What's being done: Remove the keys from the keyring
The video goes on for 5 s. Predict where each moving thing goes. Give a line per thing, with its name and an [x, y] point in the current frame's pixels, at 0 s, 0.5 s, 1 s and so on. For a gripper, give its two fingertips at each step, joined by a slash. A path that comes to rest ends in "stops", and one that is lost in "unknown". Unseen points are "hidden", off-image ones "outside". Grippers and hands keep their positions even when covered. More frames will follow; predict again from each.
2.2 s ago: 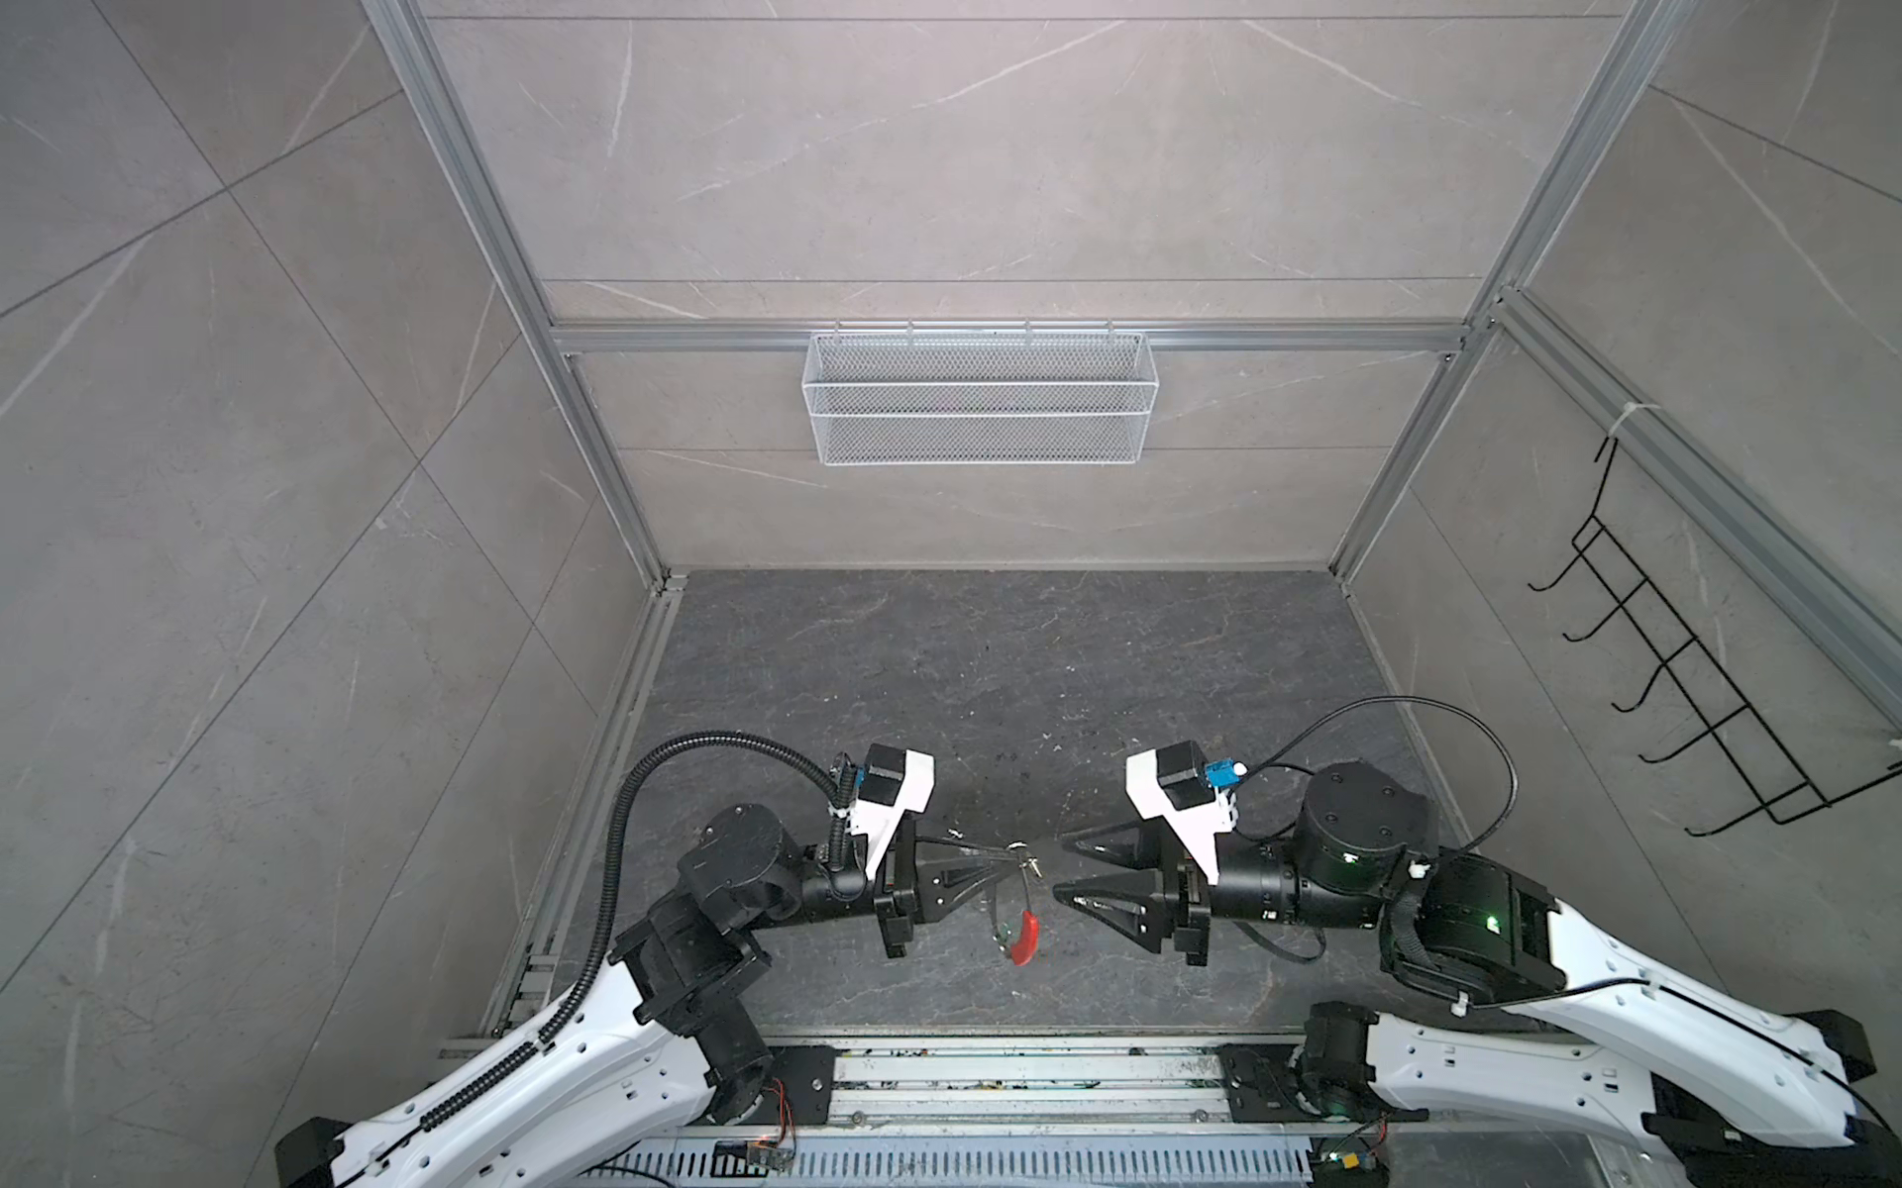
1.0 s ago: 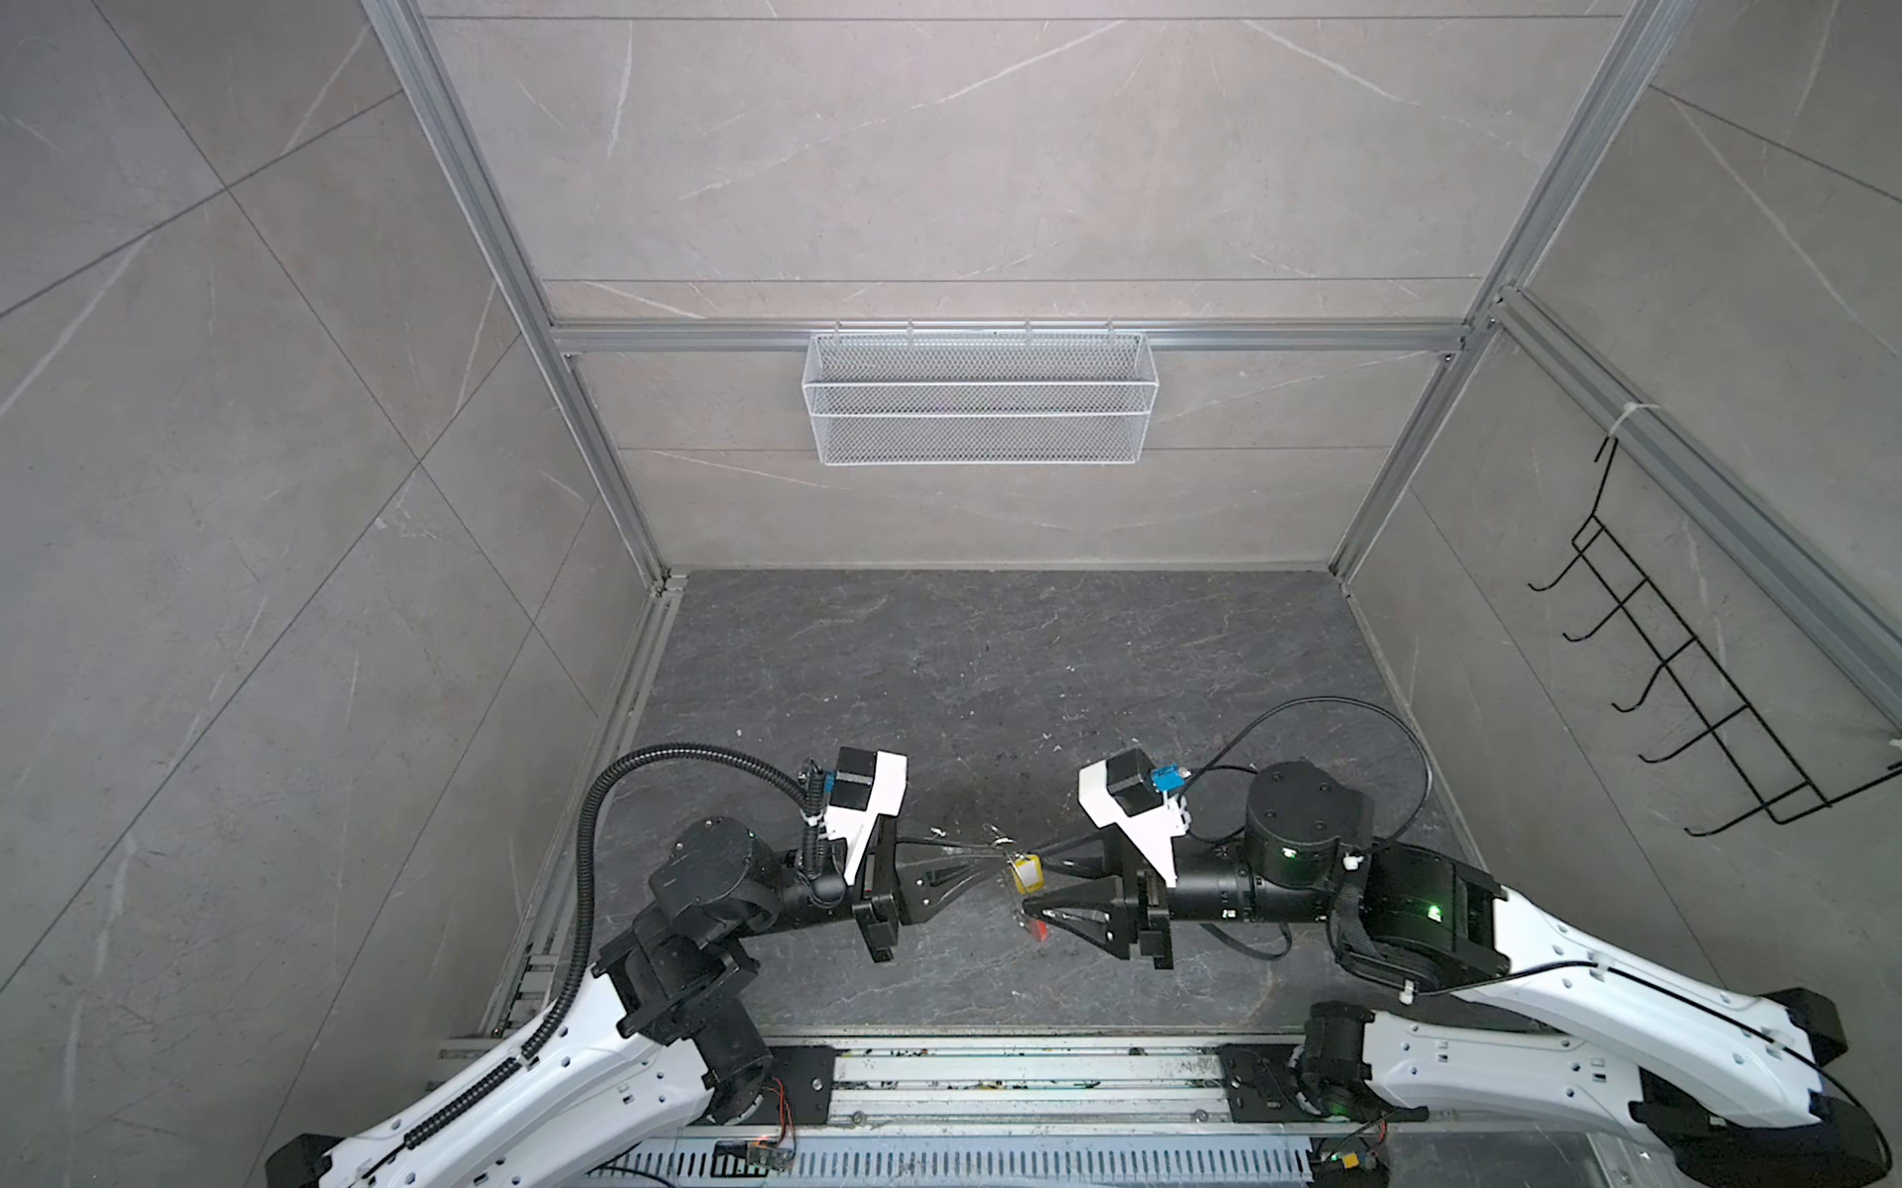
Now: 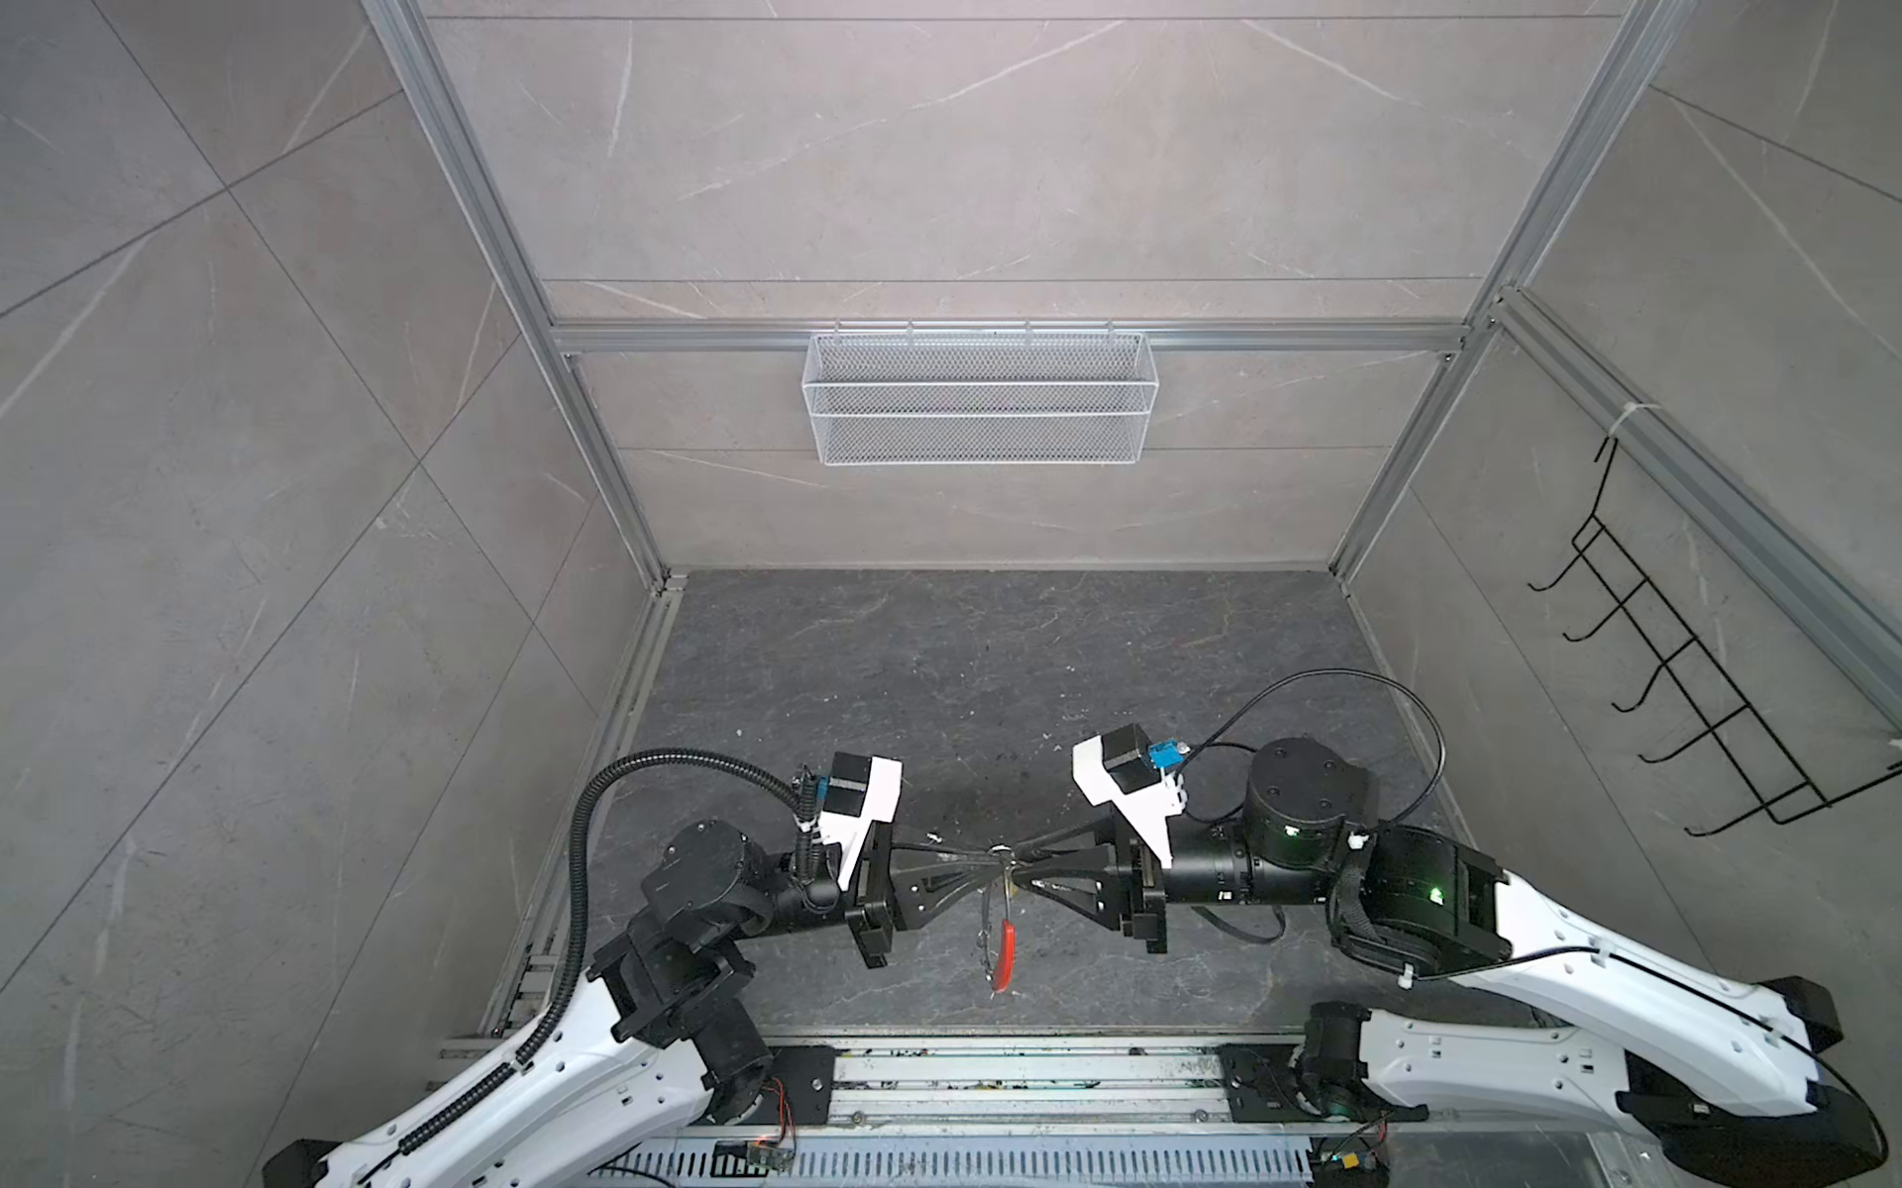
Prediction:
key with yellow tag: [1010, 882] [1013, 885] [1022, 890] [1035, 899] [1037, 903] [1039, 907] [1026, 901] [1015, 895] stops
key with green tag: [1004, 989] [998, 958] [1000, 963] [1029, 959] [1030, 965] [1031, 972] [1020, 974] [1001, 967] [981, 960] stops

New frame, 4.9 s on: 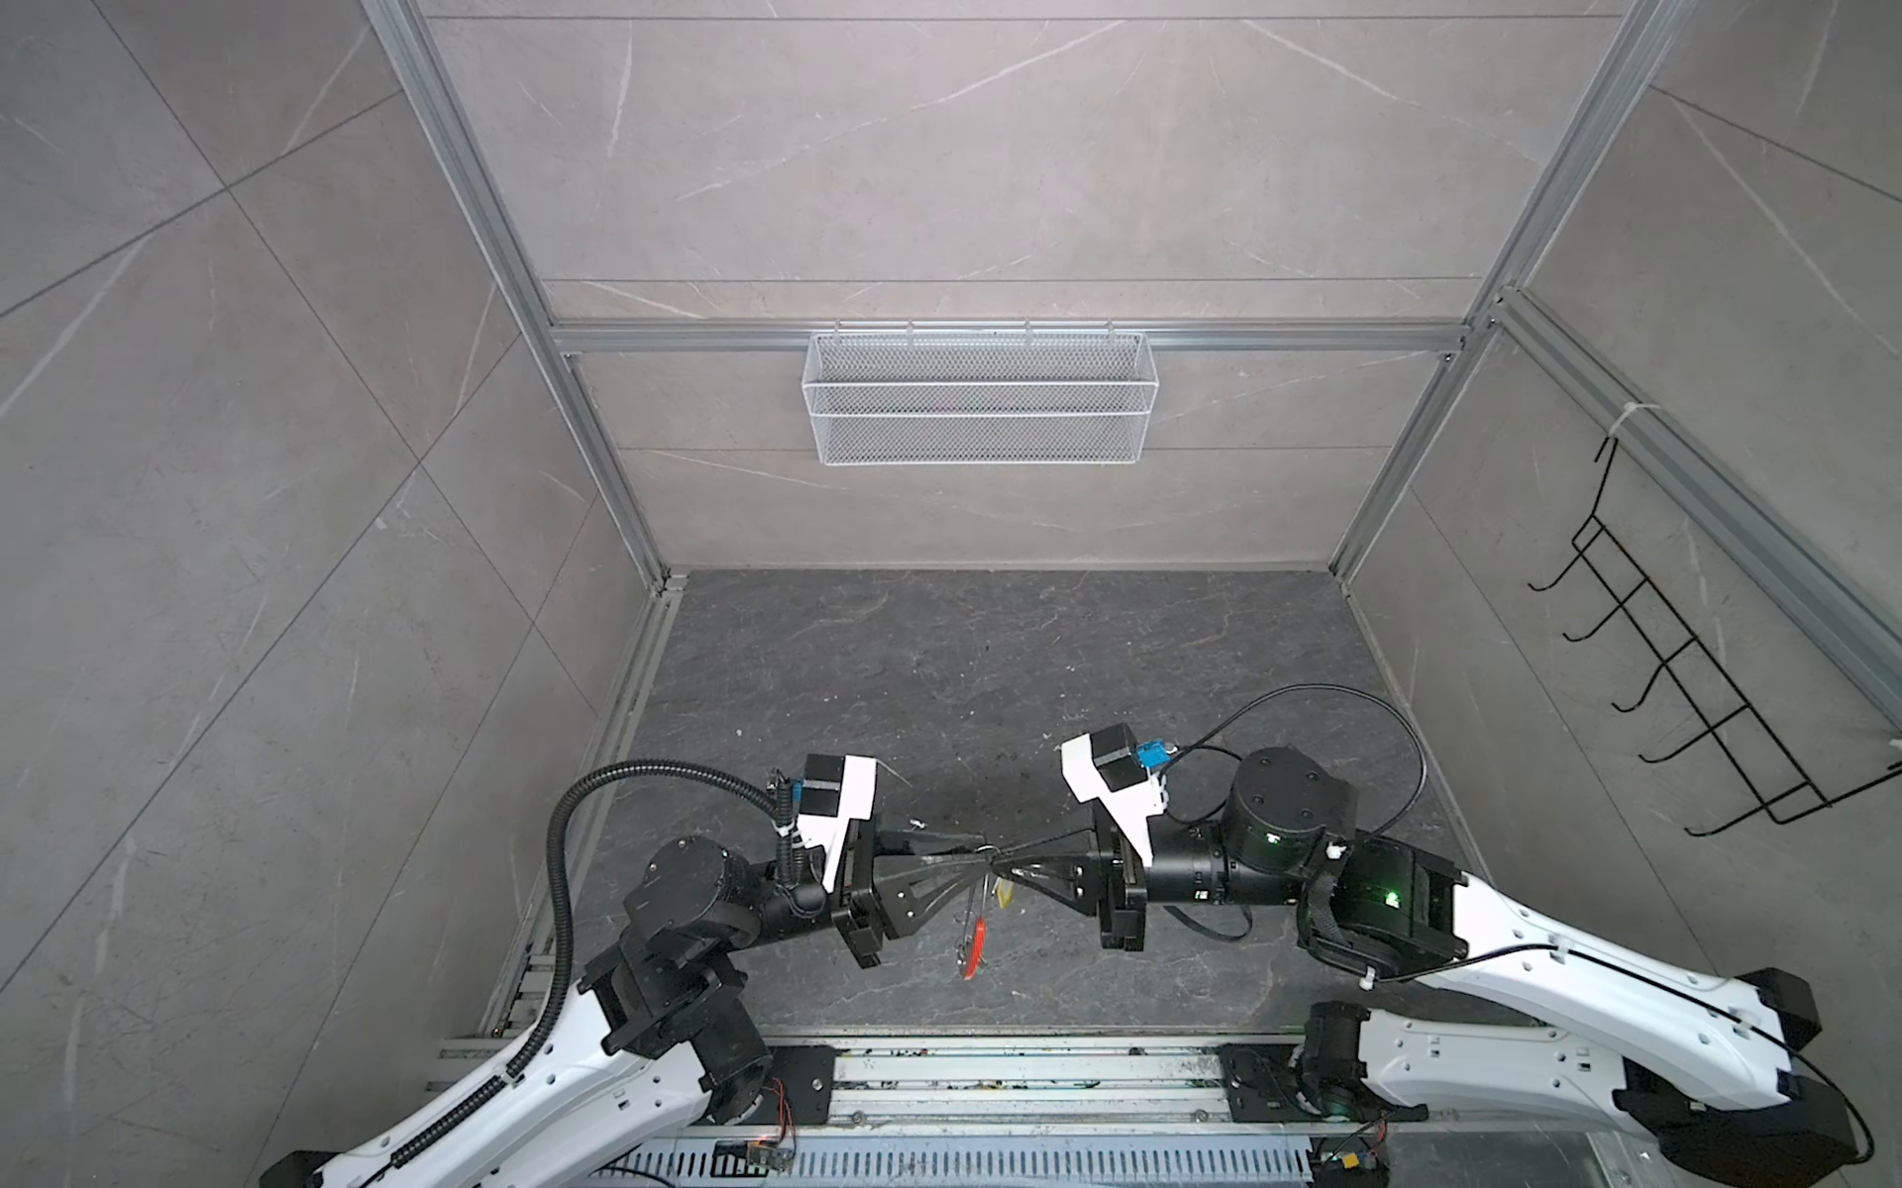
large metal keyring with red grip: [975, 921] [1000, 928] [1008, 939] [994, 940] [984, 927] [970, 913] [955, 898] [939, 875] [951, 884] [973, 895] [974, 911]
key with green tag: [966, 956] [1015, 952] [1019, 968] [996, 981] [979, 969] [973, 954] [968, 939] hidden [939, 918] [990, 920] [966, 959]
right gripper: [993, 858]/[996, 870] [1003, 867]/[1006, 878] [1013, 881]/[1016, 890] [1016, 872]/[1017, 885] [1036, 837]/[1022, 882] [1016, 842]/[1008, 877] [994, 849]/[994, 873] [983, 851]/[983, 871] [1014, 836]/[1004, 875] [1000, 828]/[991, 868] [983, 841]/[986, 861]

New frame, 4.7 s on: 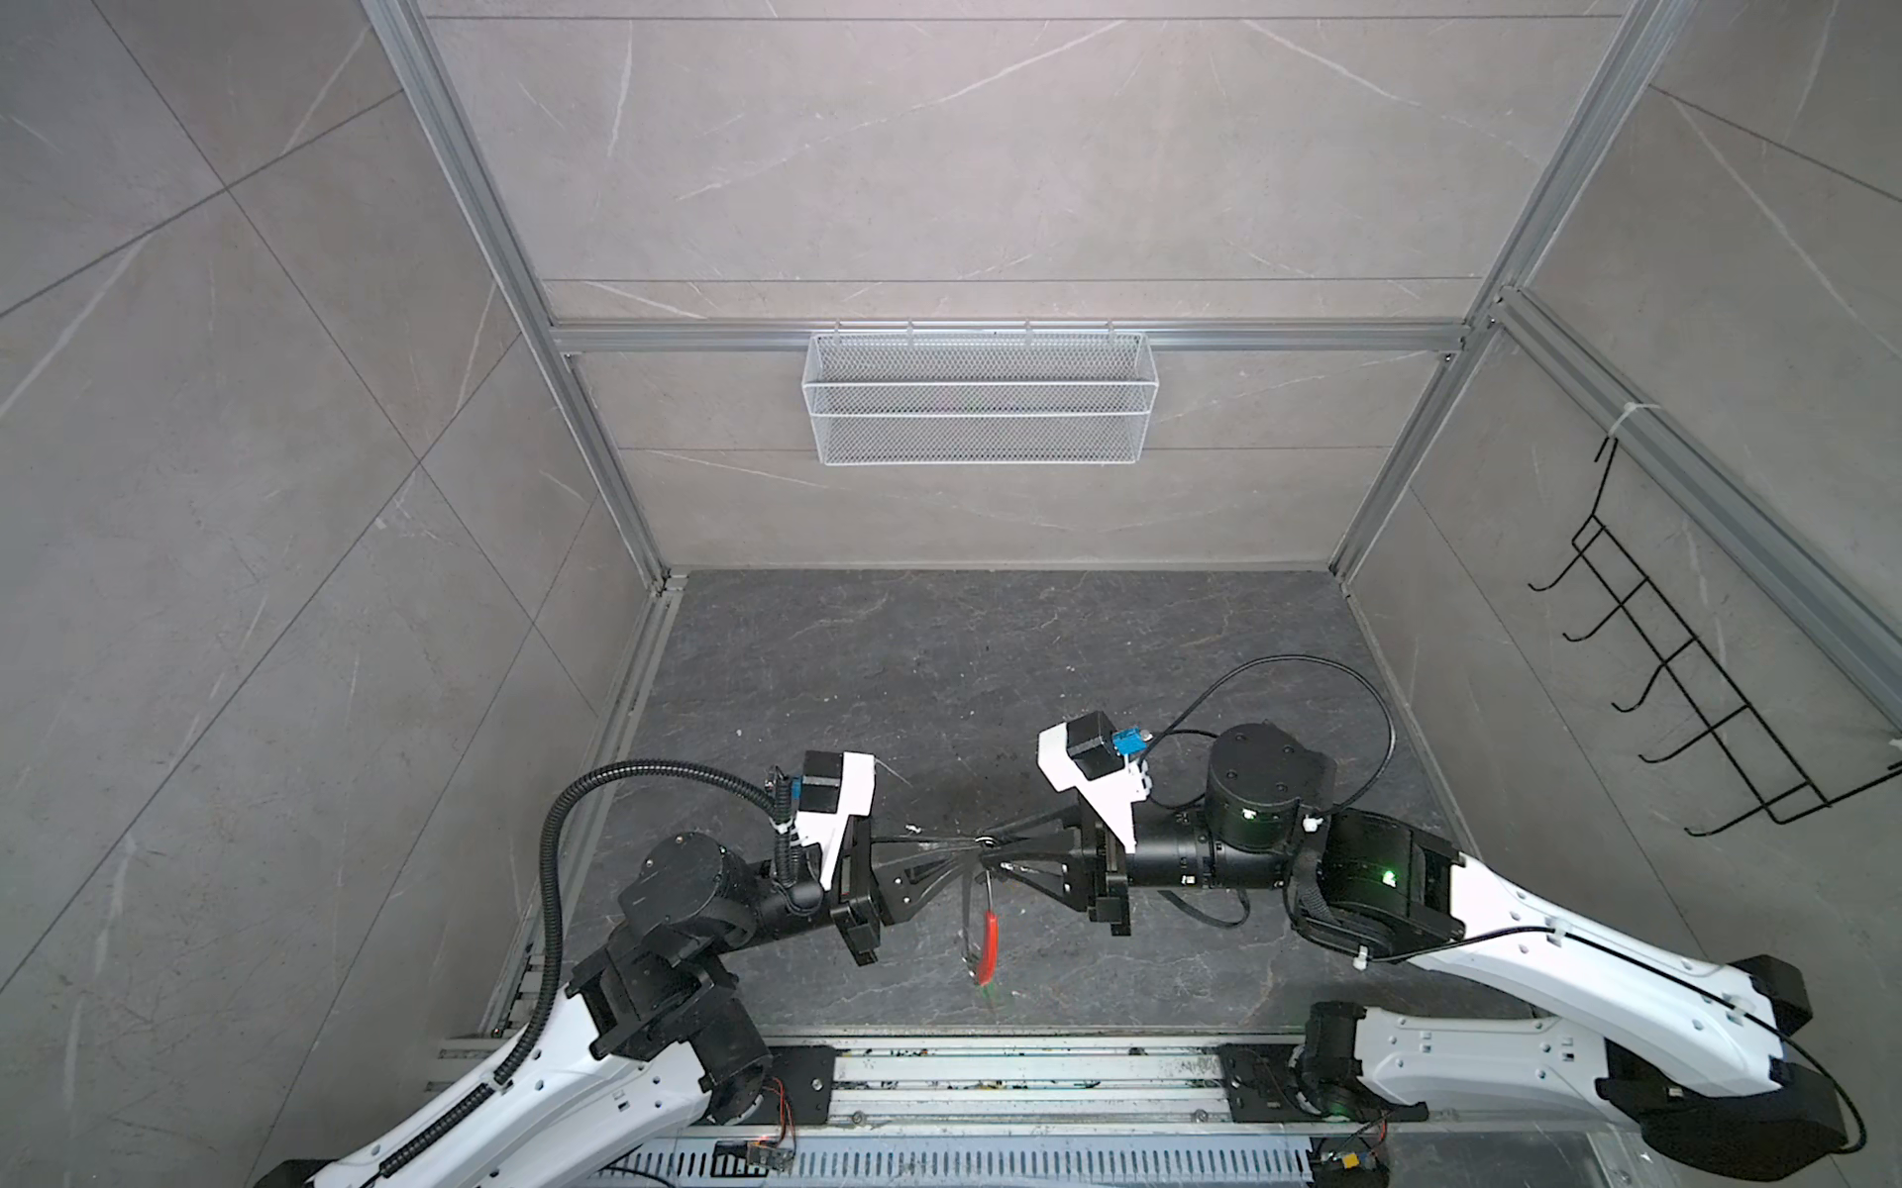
large metal keyring with red grip: [978, 921] [971, 903] [987, 902] [1018, 927] [1007, 930] [1012, 937] [997, 915] [990, 883] [980, 890] [956, 877] [937, 866]
key with yellow tag: [993, 864] [993, 870] [1009, 876] [1036, 891] [1031, 900] [1026, 898] [1001, 871] [1000, 845] [1002, 833] [990, 865] [975, 873]
key with green tag: [972, 971] [961, 948] [979, 944] [1019, 974] [1012, 983] [1014, 989] [1000, 961] [991, 915] [978, 932] [939, 917] hidden
left gripper: [984, 841]/[984, 849] [982, 837]/[984, 853] [982, 838]/[986, 864] [993, 852]/[997, 884] [1006, 866]/[1007, 885] [1010, 870]/[1010, 880] [994, 849]/[994, 858] [987, 832]/[987, 841] stops
right gripper: [984, 838]/[987, 861] [982, 845]/[985, 861] [992, 849]/[995, 860] [1013, 858]/[1016, 867] [1012, 870]/[1016, 881] [1010, 869]/[1014, 881] [1046, 827]/[1042, 870] [1015, 817]/[1011, 867] [995, 819]/[992, 860] [990, 836]/[992, 856] [978, 848]/[981, 860]

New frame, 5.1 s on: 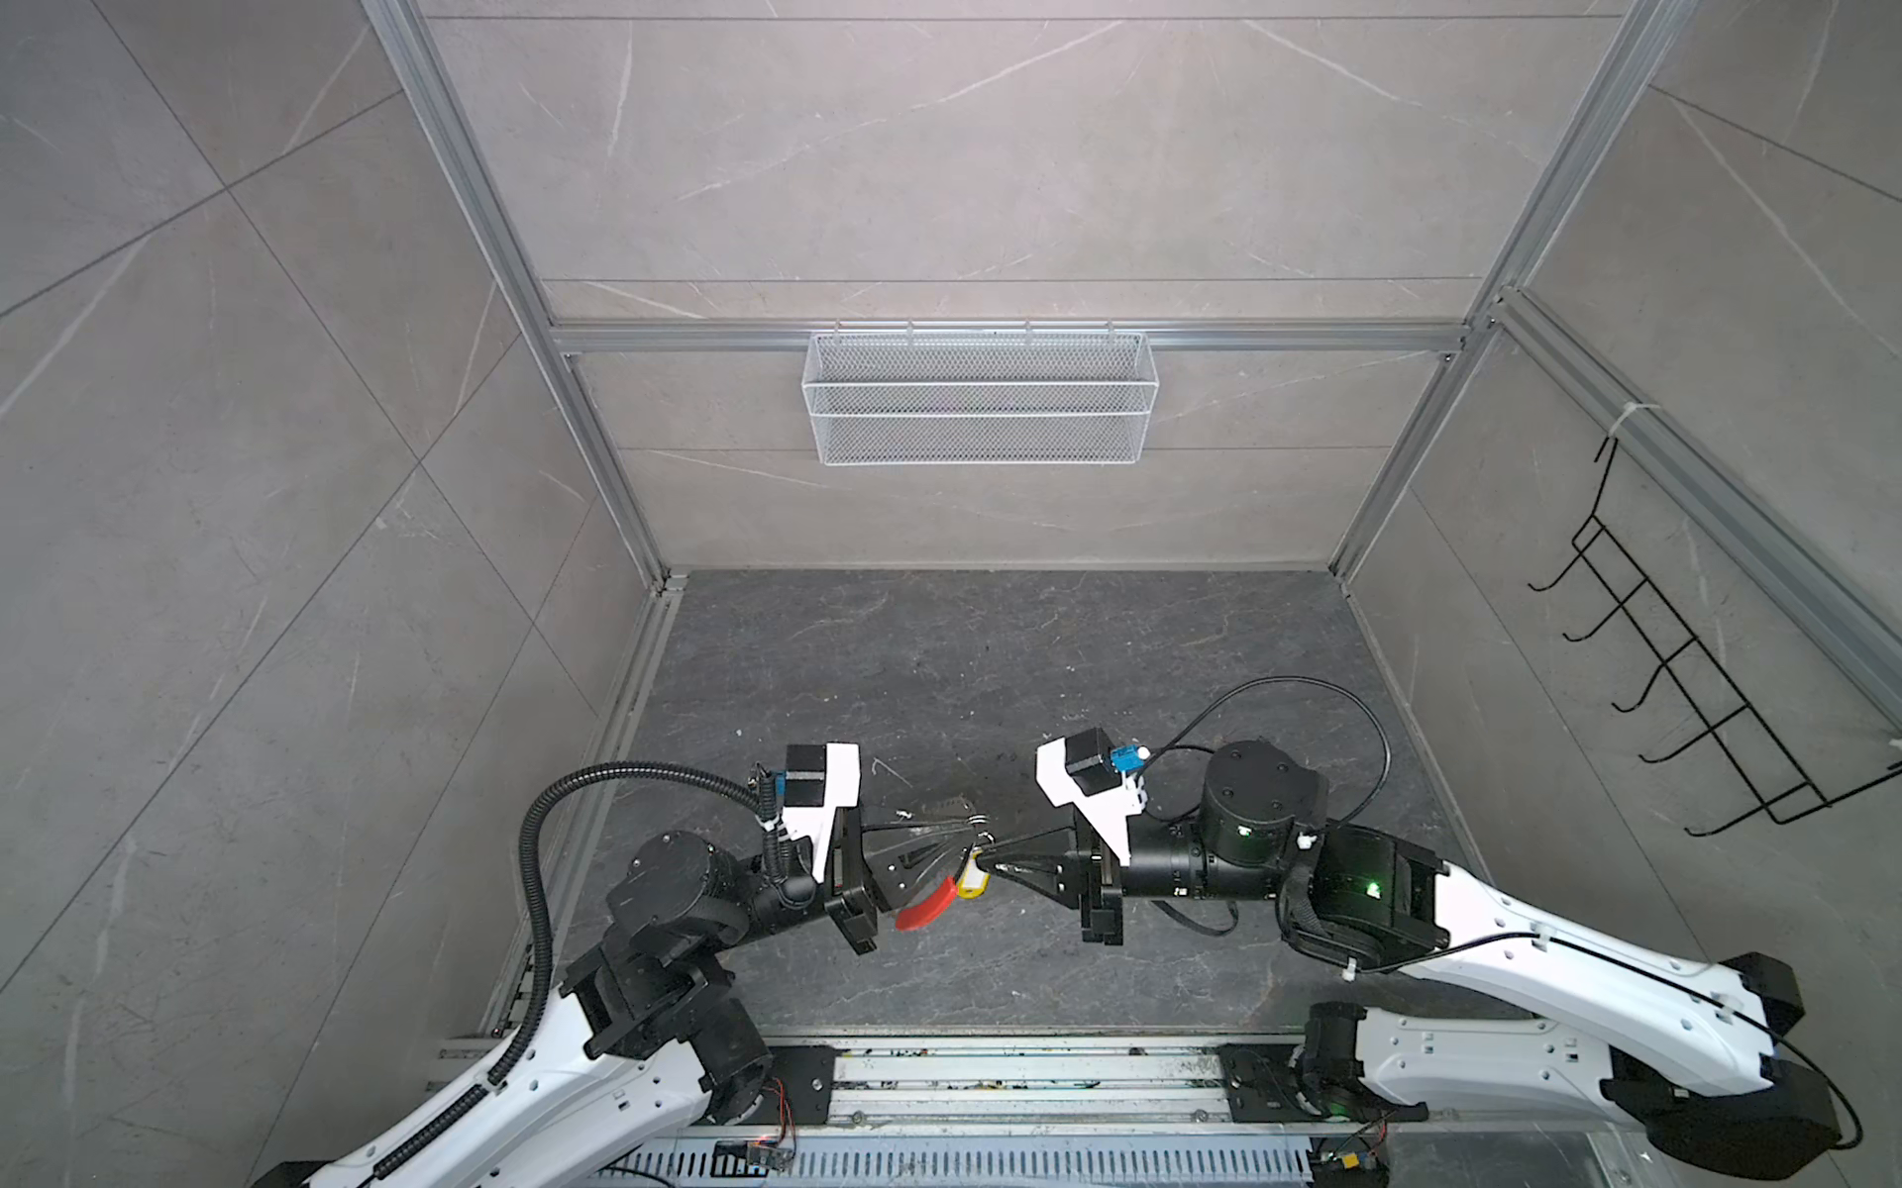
large metal keyring with red grip: [933, 864] [948, 883] [963, 897] [974, 904] [983, 915] [993, 926] [1002, 936] [1006, 938] [997, 933] stops
key with yellow tag: [972, 873] [977, 858] [981, 852] [985, 864] [997, 879] [1009, 894] [1019, 907] [1019, 911] [1004, 884] stops
key with green tag: hidden hidden [945, 931] [964, 949] [979, 960] [995, 973] [1007, 982] [1003, 976] [1009, 989] [999, 987] [981, 974]
left gripper: [978, 823]/[978, 832] [980, 832]/[980, 841] [979, 838]/[979, 846] [976, 838]/[978, 849] [981, 848]/[983, 862] [989, 860]/[990, 878] [997, 871]/[997, 890] [1003, 875]/[1003, 886] [1000, 866]/[1000, 875] stops
right gripper: [975, 849]/[978, 861] [993, 836]/[989, 869] [993, 834]/[989, 868] [978, 845]/[981, 859] [985, 857]/[988, 867] [994, 869]/[997, 879] [1002, 880]/[1005, 889] [1006, 884]/[1009, 893] [1006, 856]/[1003, 896] [1013, 845]/[1011, 890] [990, 852]/[990, 882]

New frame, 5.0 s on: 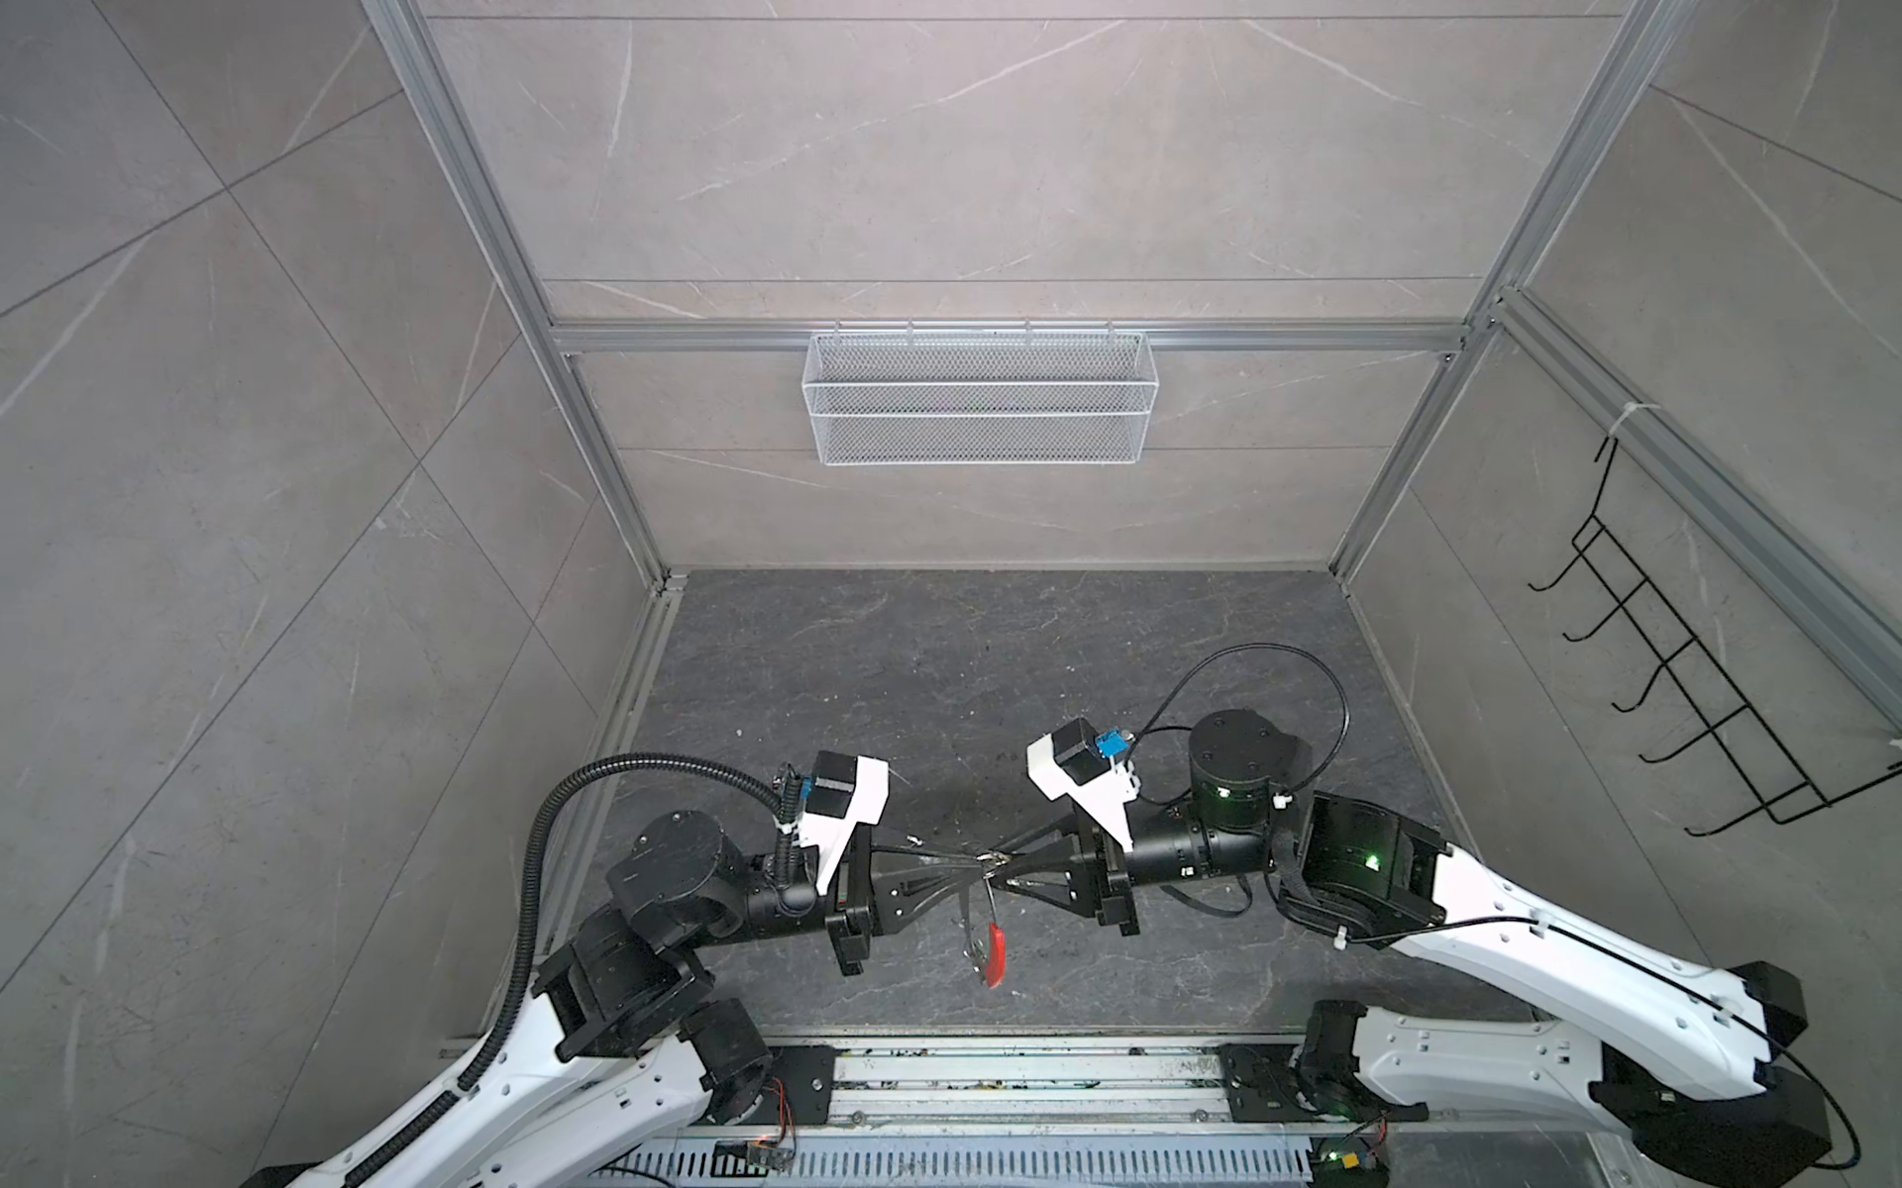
large metal keyring with red grip: [984, 927] [991, 929] [978, 925] [989, 936] [988, 943] [997, 946] [1009, 947] [1005, 960] [988, 933] [977, 915] [994, 909]
key with yellow tag: [996, 879] [998, 887] [991, 888] [992, 888] [995, 895] [996, 907] [996, 919] [998, 926] [996, 888] stops
key with green tag: [981, 974] [1005, 982] [991, 976] [994, 986] [984, 989] [995, 988] [1014, 986] [1014, 1004] [989, 985] [972, 959] [997, 951]
left gripper: [990, 858]/[990, 867] [987, 858]/[987, 867] [984, 861]/[984, 870] [986, 866]/[986, 875] [991, 879]/[991, 888] [994, 889]/[994, 898] [995, 899]/[995, 908] [990, 887]/[990, 911] [968, 854]/[973, 888] [984, 846]/[985, 873] [992, 851]/[992, 863]
right gripper: [990, 852]/[990, 882] [980, 860]/[982, 880] [968, 866]/[971, 884] [975, 879]/[971, 916] [1025, 868]/[1019, 921] [1020, 878]/[1016, 919] [998, 895]/[998, 918] [985, 894]/[988, 907] [981, 860]/[984, 870] stops

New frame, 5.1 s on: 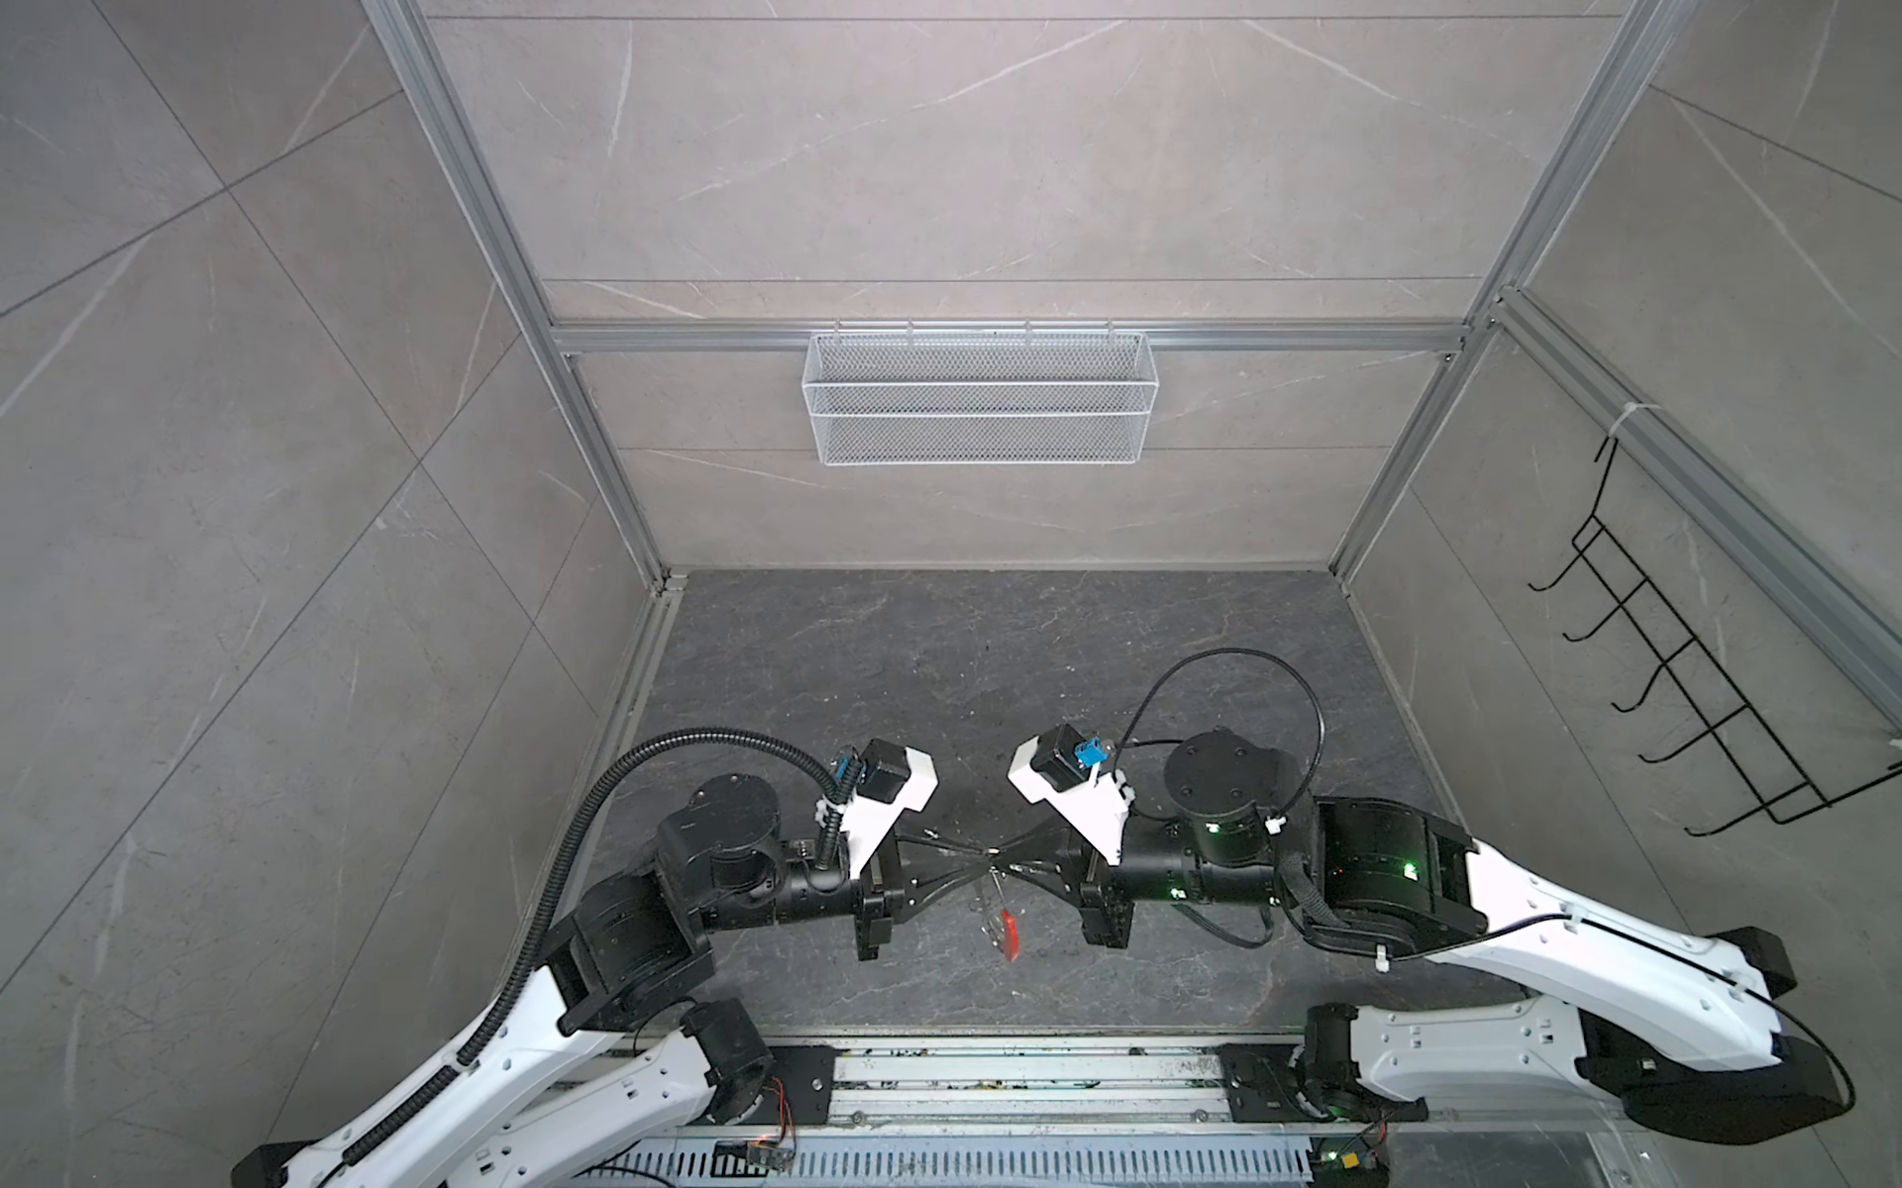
large metal keyring with red grip: [999, 909] [1004, 915] [1007, 939] stops
key with yellow tag: [996, 879] [990, 882] [999, 897] [997, 900] [996, 903] [1007, 906] stops
key with green tag: [1004, 950] [1013, 956] [1013, 980] [1007, 979] [1002, 977] [1013, 998] [1016, 983] stops
left gripper: [993, 852]/[993, 861] [987, 858]/[987, 867] [996, 879]/[996, 888] [996, 884]/[996, 892] [996, 888]/[996, 897] [984, 882]/[981, 921] [990, 870]/[990, 906] [998, 872]/[998, 896] [1006, 873]/[1006, 887] stops
right gripper: [990, 852]/[993, 864] [1031, 841]/[1016, 885] [1034, 861]/[1025, 918] [1016, 872]/[1012, 913] [999, 882]/[999, 909] [996, 882]/[999, 891] stops

